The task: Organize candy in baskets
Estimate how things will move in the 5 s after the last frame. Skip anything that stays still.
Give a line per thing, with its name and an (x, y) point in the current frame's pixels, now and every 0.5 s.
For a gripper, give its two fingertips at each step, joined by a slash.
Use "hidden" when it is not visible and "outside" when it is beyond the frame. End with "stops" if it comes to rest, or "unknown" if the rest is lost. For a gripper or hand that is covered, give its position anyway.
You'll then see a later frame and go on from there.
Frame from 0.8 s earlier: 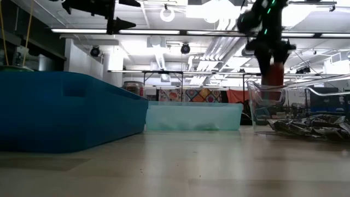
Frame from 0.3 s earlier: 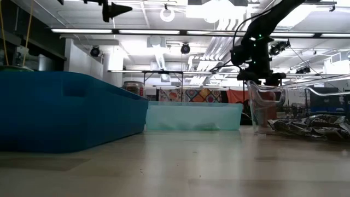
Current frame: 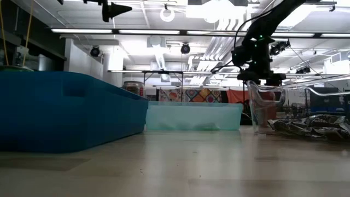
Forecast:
robot's left gripper: (132, 8)/outside (132, 8)/outside (130, 7)/outside (119, 2)/outside outside outside outside outside (90, 12)/(90, 12) (86, 43)/(86, 43) (85, 42)/(85, 42)
robot's right gripper: (257, 102)/(270, 102) (253, 91)/(266, 92) (240, 56)/(251, 64) (226, 44)/(230, 49) (222, 33)/(222, 34) (231, 9)/(231, 9) outside outside (275, 32)/(275, 32) (279, 58)/(279, 58) (277, 62)/(277, 62)

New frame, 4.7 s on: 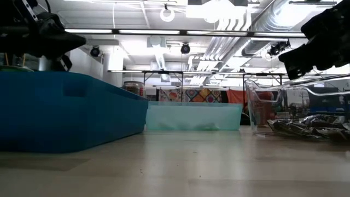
robot's right gripper: (281, 59)/(281, 59) (277, 62)/(277, 62) (280, 42)/(280, 43) stops

